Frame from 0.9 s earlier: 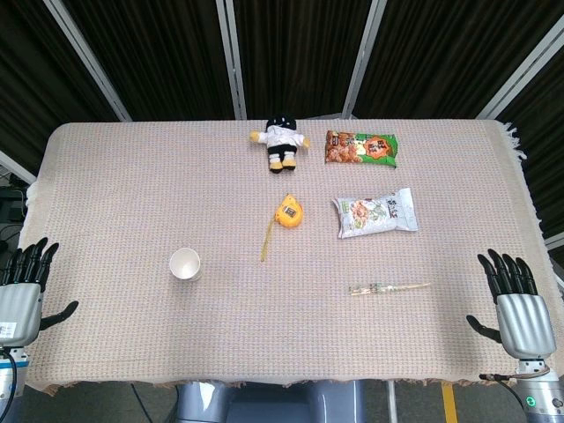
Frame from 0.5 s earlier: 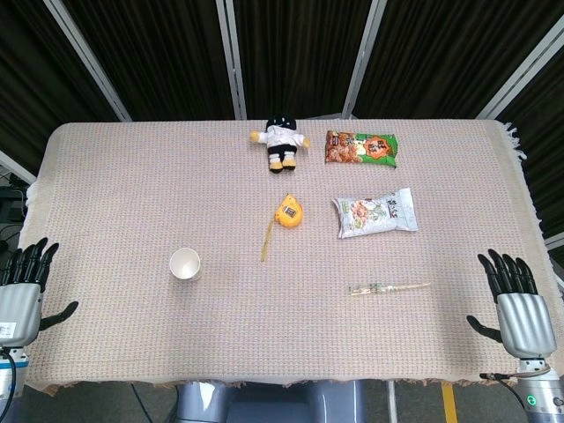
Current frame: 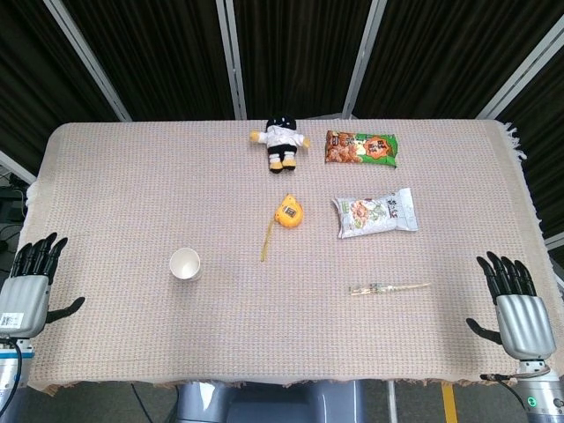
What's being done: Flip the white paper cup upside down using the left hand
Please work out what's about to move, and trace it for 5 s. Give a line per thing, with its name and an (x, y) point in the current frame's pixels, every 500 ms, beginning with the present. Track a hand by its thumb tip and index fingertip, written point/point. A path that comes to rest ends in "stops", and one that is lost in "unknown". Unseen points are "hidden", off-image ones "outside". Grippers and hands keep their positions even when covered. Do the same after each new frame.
white paper cup: (186, 265) (186, 265) (186, 265) (187, 265) (197, 268) (199, 270) (192, 270) (186, 268) (189, 269) (201, 269) (213, 272)
left hand: (84, 299)/(67, 238) (120, 282)/(119, 230) (161, 282)/(167, 232) (185, 282)/(190, 245) (201, 280)/(203, 254) (200, 281)/(201, 257) (189, 284)/(190, 245) (183, 284)/(188, 239) (195, 284)/(201, 254) (212, 282)/(215, 257) (225, 284)/(225, 259)
right hand: (467, 320)/(478, 257) (464, 323)/(471, 261) (464, 323)/(472, 260) (463, 324)/(471, 261) (463, 324)/(471, 261) (463, 325)/(470, 261) (461, 326)/(468, 262) stops

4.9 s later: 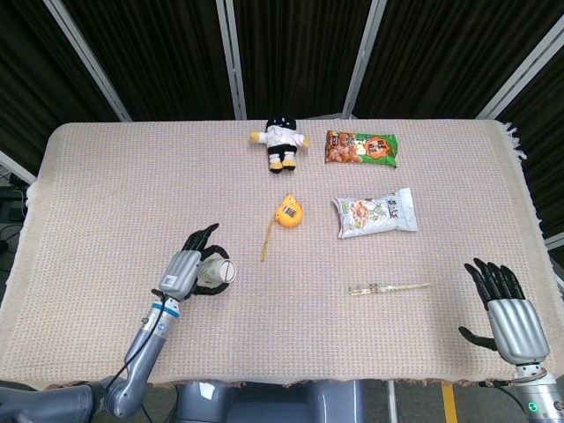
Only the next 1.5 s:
white paper cup: (215, 271) (204, 276) (190, 269) (192, 271)
left hand: (227, 284)/(227, 258) (217, 287)/(217, 263) (195, 285)/(193, 245) (160, 286)/(148, 227)

